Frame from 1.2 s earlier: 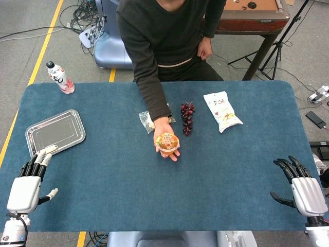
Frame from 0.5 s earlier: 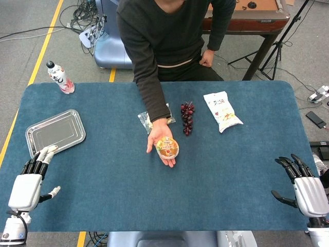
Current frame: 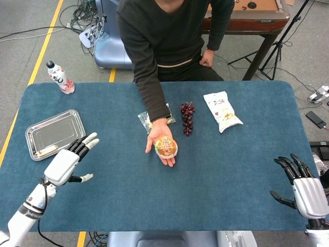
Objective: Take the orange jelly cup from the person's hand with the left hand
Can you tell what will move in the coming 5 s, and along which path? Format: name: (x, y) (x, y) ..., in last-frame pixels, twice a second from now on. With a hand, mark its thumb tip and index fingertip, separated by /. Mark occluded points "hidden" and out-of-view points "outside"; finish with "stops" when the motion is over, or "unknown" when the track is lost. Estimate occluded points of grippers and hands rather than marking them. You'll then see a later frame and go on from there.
orange jelly cup: (166, 147) (166, 147) (167, 147) (167, 147) (166, 148) (158, 147) (137, 144) (123, 148) (119, 147) (116, 147) (114, 148)
left robot hand: (93, 175)/(99, 140) (130, 172)/(149, 142) (151, 164)/(173, 137) (159, 162)/(182, 139) (162, 161)/(181, 142) (156, 160)/(170, 141) (136, 156)/(148, 137) (124, 160)/(134, 142) (117, 156)/(129, 131) (100, 151)/(107, 119) (71, 162)/(67, 128)

